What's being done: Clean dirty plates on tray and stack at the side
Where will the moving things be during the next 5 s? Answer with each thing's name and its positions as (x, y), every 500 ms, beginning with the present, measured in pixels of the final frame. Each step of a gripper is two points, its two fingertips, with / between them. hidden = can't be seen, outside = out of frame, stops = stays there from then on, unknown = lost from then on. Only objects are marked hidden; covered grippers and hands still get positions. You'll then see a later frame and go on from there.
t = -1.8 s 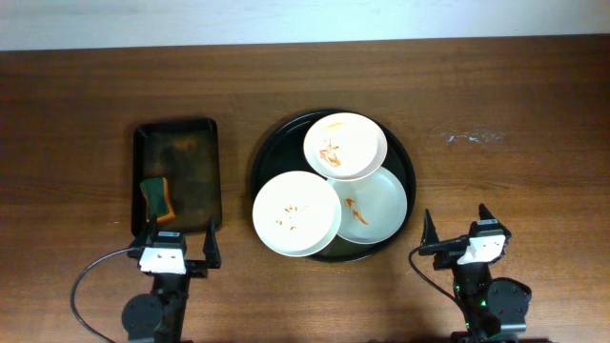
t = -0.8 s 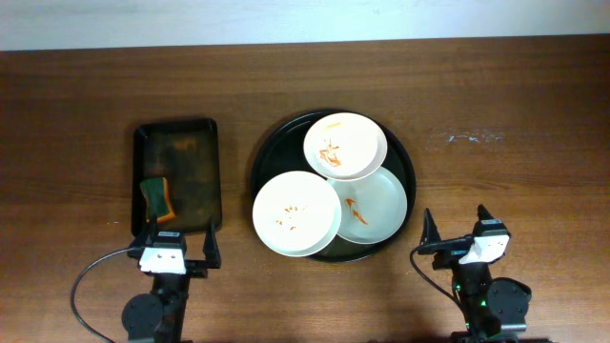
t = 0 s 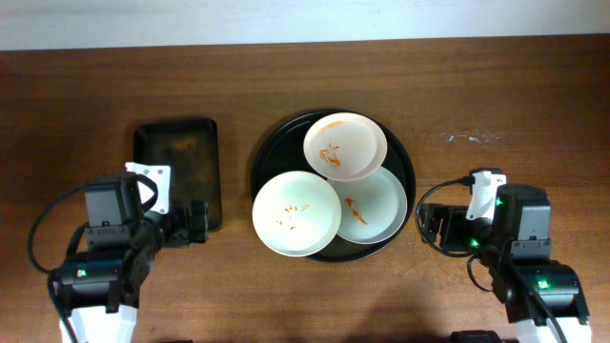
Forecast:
green and orange sponge: hidden (158, 201) (159, 202) (174, 188) (200, 183) (243, 189) (285, 196) (303, 209) (307, 220) (305, 230) hidden
cream white plate: (296, 213) (296, 213) (296, 213) (296, 213) (296, 213) (296, 213) (296, 213) (295, 223) stops
robot's left gripper: (154, 208)/(206, 208) (140, 200)/(180, 189) (145, 208)/(172, 198) (162, 198)/(162, 198) (202, 181)/(202, 181) (261, 190)/(261, 190) (290, 201)/(290, 201) (294, 207)/(294, 207) (298, 223)/(298, 223) (298, 228)/(298, 228) (294, 241)/(294, 241)
robot's right gripper: (421, 208)/(468, 210) (418, 212)/(463, 214) (417, 213)/(462, 215) (417, 212)/(462, 214) (358, 215)/(376, 217) (334, 219)/(353, 219) (332, 219)/(345, 220) (333, 220)/(333, 220) stops

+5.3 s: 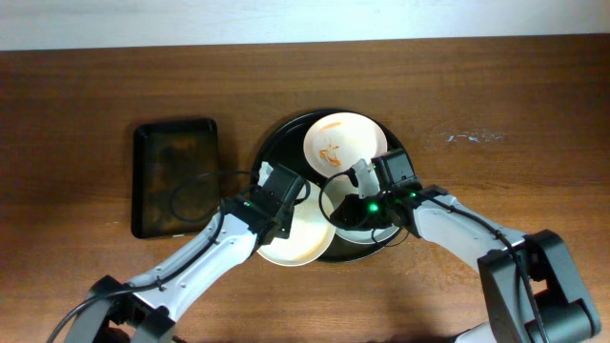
green and orange sponge: hidden (242, 171) (236, 176) (232, 179) (232, 179) (241, 177) (268, 195) (293, 220) (277, 213) (270, 208) (270, 208)
cream white plate: (293, 223) (313, 201) (409, 191) (492, 182) stops
pale pink plate: (345, 146) (345, 146) (345, 146) (345, 146) (339, 151) (317, 187) (300, 208) (291, 209) (282, 203) (271, 197) (271, 198)
pale blue plate: (364, 204) (364, 204) (364, 204) (364, 204) (362, 205) (355, 211) stops
robot's left gripper: (269, 215)/(269, 215) (234, 180)/(234, 180) (219, 182)/(219, 182) (222, 183)/(222, 183) (223, 183)/(223, 183) (230, 182)/(230, 182) (281, 211)/(281, 211) (296, 225)/(296, 225) (271, 214)/(271, 214) (266, 209)/(266, 209) (266, 209)/(266, 209)
robot's right gripper: (332, 219)/(332, 219) (357, 197)/(357, 197) (531, 189)/(531, 189) (413, 144)/(434, 151) (371, 156)/(375, 157) (376, 172)/(376, 172) (333, 208)/(334, 208) (330, 200)/(330, 200) (330, 203)/(330, 203) (304, 173)/(321, 170) (306, 187)/(307, 187)

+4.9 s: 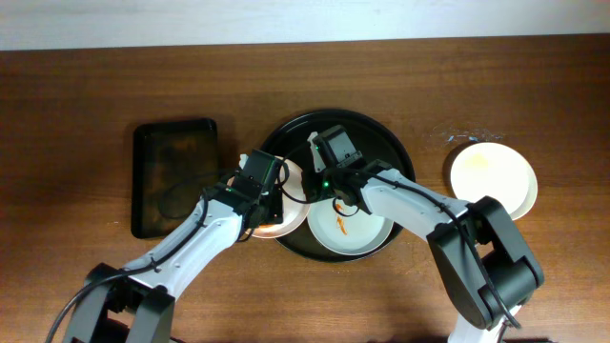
green and orange sponge: (270, 208) hidden hidden hidden (274, 222) hidden hidden hidden hidden hidden hidden
pale pink plate: (271, 197) (274, 203) (274, 205) (274, 205) (274, 204) (274, 203) (309, 174) (344, 145) (374, 120) (386, 111) (463, 162)
pale blue plate: (351, 214) (357, 210) (359, 209) (359, 209) (359, 209) (359, 209) (361, 206) (363, 204) stops
robot's left gripper: (266, 209)/(266, 209) (258, 204)/(258, 204) (256, 194)/(256, 194) (271, 222)/(271, 222) (267, 220)/(267, 220) (232, 175)/(232, 175) (192, 187)/(192, 187) (195, 188)/(195, 188) stops
robot's right gripper: (303, 184)/(309, 183) (308, 191)/(309, 191) (309, 191)/(309, 191) (309, 193)/(309, 193) (309, 192)/(309, 192) (309, 193)/(310, 193) (366, 158)/(366, 158) (541, 167)/(541, 167) (400, 115)/(401, 115) (416, 105)/(416, 105) (551, 177)/(568, 192)

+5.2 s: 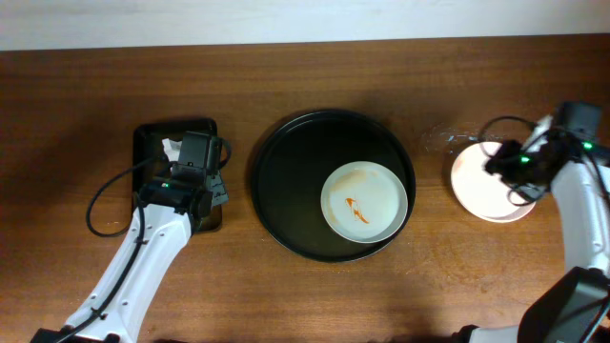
green and orange sponge: hidden hidden hidden (314, 202) (295, 182) (288, 186) (294, 203) hidden (223, 179) stops
pale blue plate: (364, 202) (363, 202) (346, 205) (329, 208) (320, 208) (320, 208) (321, 208) (348, 186) (389, 142) (412, 143) (466, 169)
robot's left gripper: (196, 190)/(196, 190) (197, 190)/(197, 190) (302, 199)/(302, 199) (334, 222)/(334, 222) (291, 193)/(291, 193) (309, 210)/(309, 210) (284, 191)/(284, 191) (219, 176)/(219, 176) stops
robot's right gripper: (492, 165)/(514, 181) (389, 201)/(402, 202) (362, 211)/(362, 211) (362, 211)/(362, 211) (361, 212)/(361, 212) (360, 213)/(360, 213) (359, 214)/(360, 214) (390, 167)/(391, 167) (412, 131)/(412, 131) (417, 131)/(418, 130) (540, 171)/(560, 185)

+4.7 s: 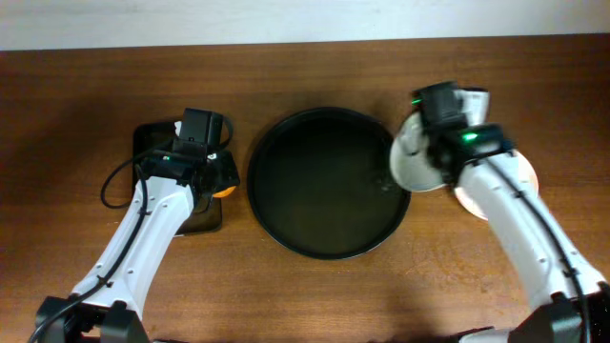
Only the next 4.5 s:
green and orange sponge: (223, 179) (217, 181) (185, 181) (179, 184) stops
pale blue plate: (425, 151) (494, 182) stops
robot's left gripper: (218, 177)/(218, 177) (212, 180)/(212, 180) (172, 177)/(173, 177) (160, 185)/(209, 178) (141, 238)/(199, 236) (141, 239)/(199, 237) (141, 239)/(199, 237) (157, 230)/(209, 230) (167, 217)/(217, 220) (167, 217)/(217, 220)
robot's right gripper: (472, 146)/(472, 146) (493, 171)/(517, 187) (465, 174)/(490, 187) (416, 168)/(462, 171) (447, 229)/(504, 224) (444, 213)/(502, 205) (425, 212)/(475, 207) stops

